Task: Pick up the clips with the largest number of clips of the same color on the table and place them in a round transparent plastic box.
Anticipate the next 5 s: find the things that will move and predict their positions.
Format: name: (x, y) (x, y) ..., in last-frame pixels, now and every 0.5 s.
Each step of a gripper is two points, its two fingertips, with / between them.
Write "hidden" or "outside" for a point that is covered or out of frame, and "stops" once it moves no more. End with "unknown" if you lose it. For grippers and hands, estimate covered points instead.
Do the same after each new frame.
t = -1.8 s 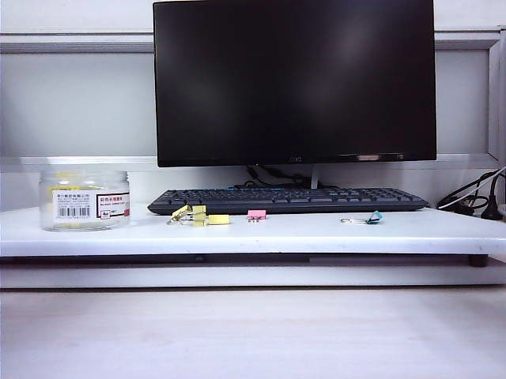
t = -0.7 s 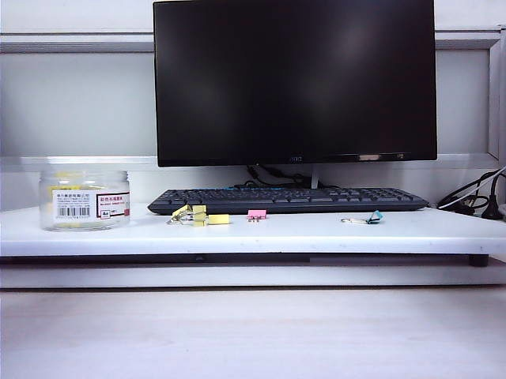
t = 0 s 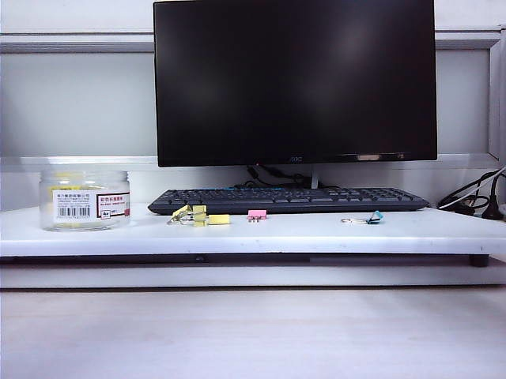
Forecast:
round transparent plastic box: (85, 201) (85, 201) (85, 201) (85, 201) (85, 201) (85, 200) (86, 199) (88, 197) (94, 199) (98, 201) (98, 201)
yellow binder clip: (198, 216) (198, 216) (198, 216) (198, 216) (202, 215) (208, 213) (207, 215) stops
yellow binder clip: (217, 220) (217, 220) (217, 220) (217, 220) (222, 219) (232, 219) stops
robot's left gripper: outside (131, 129)/(161, 115) (168, 196)/(196, 197) (175, 209)/(200, 216) (193, 219)/(199, 222) (215, 183)/(216, 183) (197, 193)/(214, 193) (190, 201)/(211, 196) (190, 204)/(211, 197) (198, 168)/(222, 164) (222, 206)/(247, 201)

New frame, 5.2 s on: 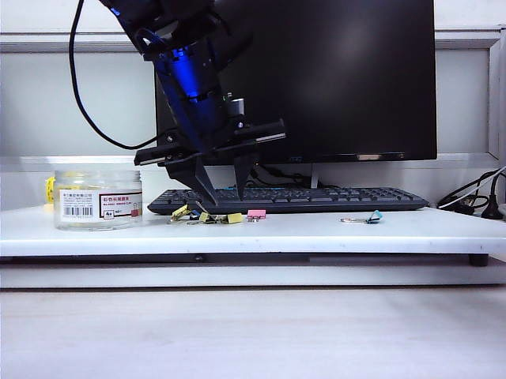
yellow binder clip: (204, 216) (203, 216) (197, 216) (196, 216) (196, 216) (200, 216) (203, 216) (203, 216) (208, 200) (198, 192) (146, 171)
robot's left gripper: (218, 203)/(242, 198) (197, 208)/(223, 205) (186, 189)/(212, 189) (175, 193)/(201, 192) (180, 205)/(206, 205) (190, 210)/(214, 209) (201, 216)/(213, 215) (202, 215)/(211, 214) (211, 196)/(216, 196) (209, 182)/(211, 182) (144, 110)/(146, 111)

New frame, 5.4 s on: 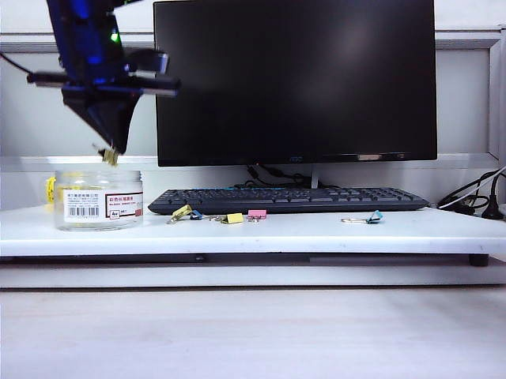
yellow binder clip: (109, 156) (96, 210) (93, 221) stops
robot's left gripper: (121, 150)/(124, 150) (107, 164)/(112, 164) (89, 162)/(107, 165) (82, 149)/(99, 153) (51, 43)/(69, 41) outside/(16, 75) outside/(17, 119) (9, 134)/(29, 129) (12, 134)/(32, 129) (17, 132)/(37, 126) (21, 129)/(40, 122)
robot's right gripper: outside outside outside (503, 82)/outside outside/(499, 32) (371, 29)/(388, 57) (273, 101)/(291, 119) (243, 145)/(260, 160) (222, 194)/(243, 199) (212, 216)/(235, 213) (199, 185)/(230, 181)

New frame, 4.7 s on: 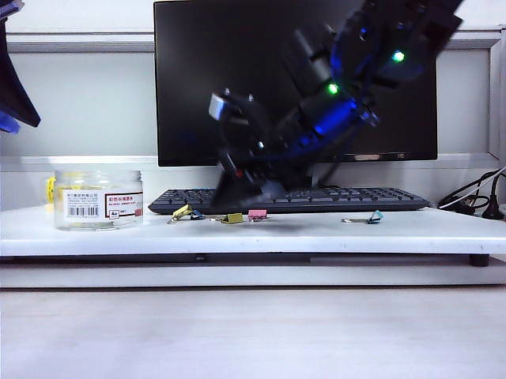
yellow binder clip: (232, 219) (232, 219) (232, 219) (232, 219) (225, 203) (146, 133) (120, 130) (111, 159) (109, 163) (105, 150) (89, 214)
robot's left gripper: (17, 129)/(37, 122) (21, 129)/(40, 121) (16, 112)/(35, 104) (9, 105)/(28, 97) outside/(10, 86) outside outside outside outside outside outside
robot's right gripper: (210, 206)/(233, 203) (204, 202)/(233, 198) (214, 221)/(240, 217) (222, 221)/(231, 219) (216, 203)/(224, 202) (128, 127)/(138, 131) (110, 126)/(120, 129) (97, 154)/(108, 157) (97, 161)/(109, 164) (92, 150)/(107, 153) (92, 150)/(110, 153)

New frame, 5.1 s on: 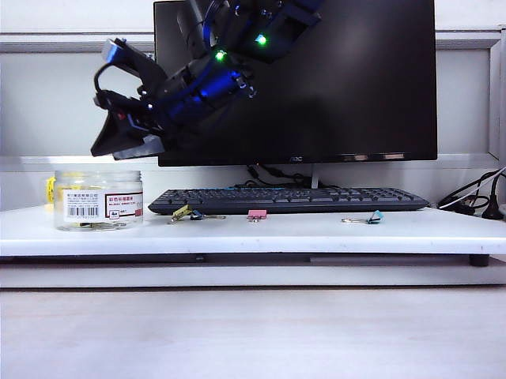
yellow binder clip: (180, 213) (180, 214) (179, 215) (179, 216) (178, 217) (174, 217) (169, 218) (165, 219) stops
blue binder clip: (198, 215) (198, 215) (198, 215) (198, 215) (213, 215) (221, 215) stops
robot's right gripper: (95, 152)/(113, 155) (163, 162)/(178, 165) (169, 194)/(183, 195) (171, 206)/(186, 206) (169, 216)/(186, 214) (171, 217)/(180, 215) (174, 216)/(177, 215) (168, 218)/(185, 214) (158, 184)/(176, 185) (146, 194)/(166, 198) (143, 198)/(168, 198)

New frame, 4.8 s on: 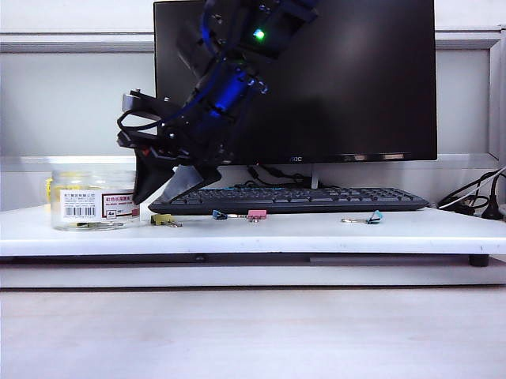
yellow binder clip: (163, 220) (163, 220) (163, 220) (163, 220) (166, 220) (177, 178) (129, 148) (115, 133) (99, 146) (98, 162) (98, 220)
robot's right gripper: (136, 201)/(160, 202) (146, 200)/(172, 202) (149, 208)/(175, 209) (139, 219)/(170, 221) (156, 220)/(169, 220) (169, 187)/(181, 188) (116, 142)/(129, 147) (101, 127)/(114, 132) (87, 138)/(100, 144) (86, 157)/(100, 162) (82, 153)/(102, 160)

